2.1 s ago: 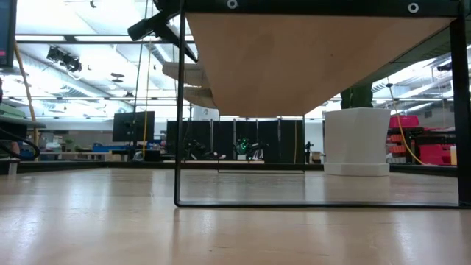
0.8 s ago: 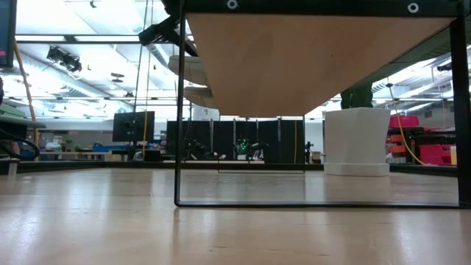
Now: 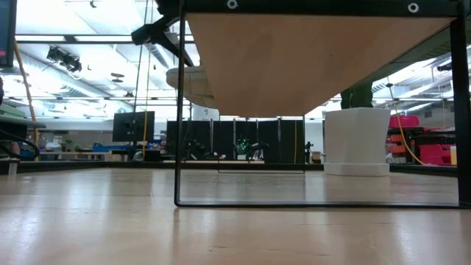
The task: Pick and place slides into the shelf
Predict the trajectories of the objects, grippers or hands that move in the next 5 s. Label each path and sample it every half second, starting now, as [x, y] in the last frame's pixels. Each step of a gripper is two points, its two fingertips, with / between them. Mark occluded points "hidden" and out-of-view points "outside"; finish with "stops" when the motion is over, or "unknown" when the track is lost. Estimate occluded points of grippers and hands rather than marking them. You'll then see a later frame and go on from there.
robot's left gripper: [192, 68]/[219, 53] [202, 63]/[228, 47] [210, 42]/[232, 25] outside outside outside outside outside outside outside [114, 6]/[114, 6]

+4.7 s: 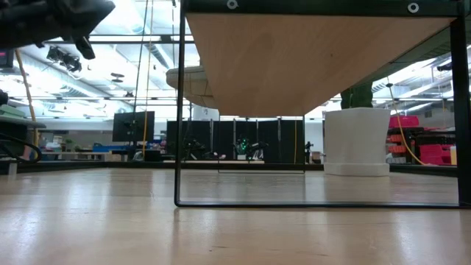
robot's left gripper: [116, 5]/[116, 5] [114, 8]/[114, 8] [118, 46]/[118, 46] [121, 66]/[121, 66] [121, 65]/[121, 65] stops
robot's right gripper: outside outside outside outside outside outside outside outside outside outside [364, 31]/[364, 31]

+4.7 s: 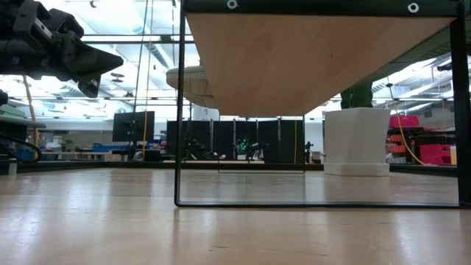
robot's right gripper: outside [360, 48]/[360, 48] [358, 75]/[358, 75] [358, 86]/[358, 86] [359, 83]/[359, 84] [360, 82]/[360, 83] [357, 65]/[357, 66] stops

